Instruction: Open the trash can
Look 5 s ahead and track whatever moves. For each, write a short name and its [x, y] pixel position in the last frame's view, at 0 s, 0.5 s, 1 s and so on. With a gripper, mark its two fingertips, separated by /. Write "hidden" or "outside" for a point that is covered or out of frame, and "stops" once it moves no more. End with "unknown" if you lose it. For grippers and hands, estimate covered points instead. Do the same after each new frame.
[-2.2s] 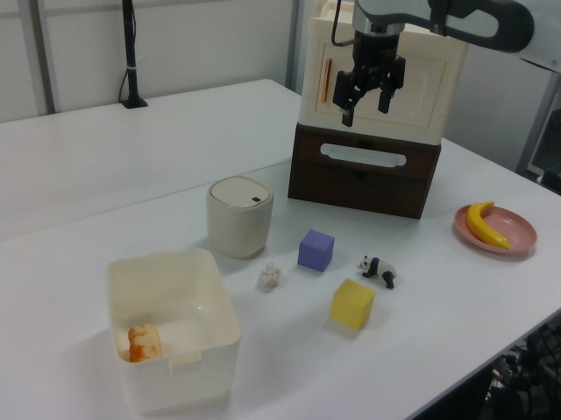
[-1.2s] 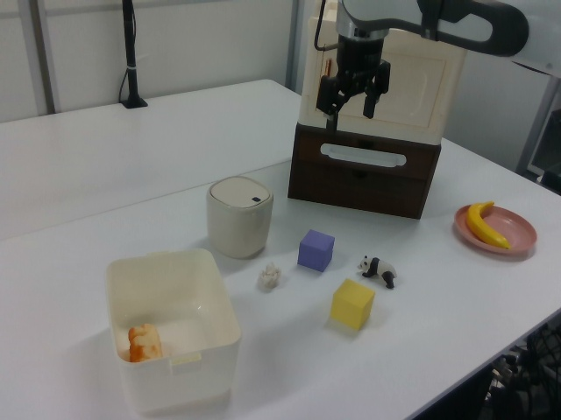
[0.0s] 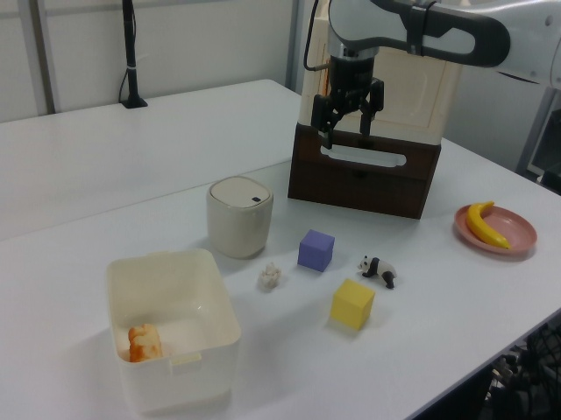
gripper: [362, 134]/[327, 147] [360, 138]/[325, 150] [359, 139]/[325, 152] [346, 145]/[313, 161] [342, 146]/[324, 156] [335, 147]/[334, 147] [309, 140]/[309, 140] [270, 160]/[269, 160] [264, 171]/[263, 171] [266, 188]/[266, 188] [270, 195]/[270, 195]

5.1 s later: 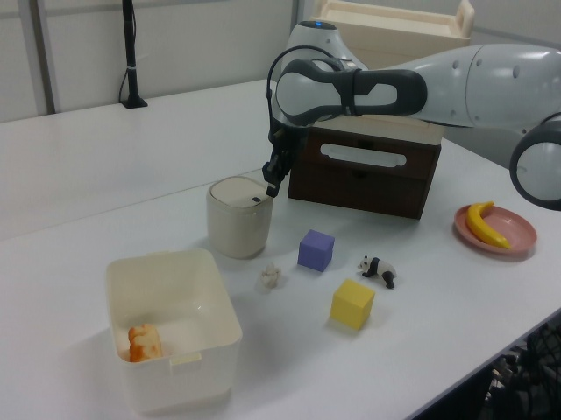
beige lidded trash can: [239, 217] [239, 217] [239, 218] [237, 219] [236, 218] [234, 217] [233, 208] stops
gripper: [271, 195]/[271, 195] [263, 192]/[263, 192] [248, 198]/[248, 198] [245, 200]/[245, 200] [244, 200]/[244, 200] [238, 182]/[238, 182] [240, 139]/[240, 140] [287, 111]/[287, 112] [326, 126]/[326, 126] [367, 121]/[349, 127] [380, 111]/[348, 120]

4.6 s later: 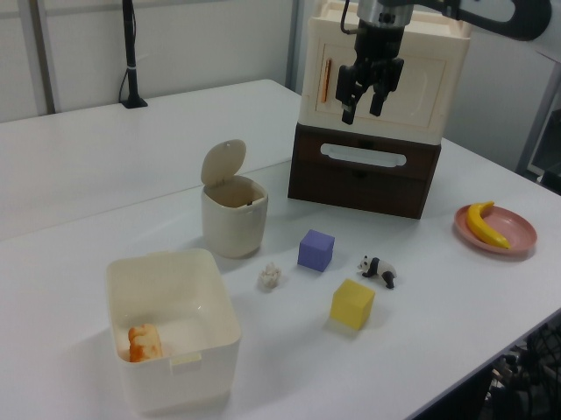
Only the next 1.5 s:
gripper: [373, 115]/[347, 123] [382, 114]/[351, 124] [394, 113]/[362, 124] [397, 112]/[364, 123]

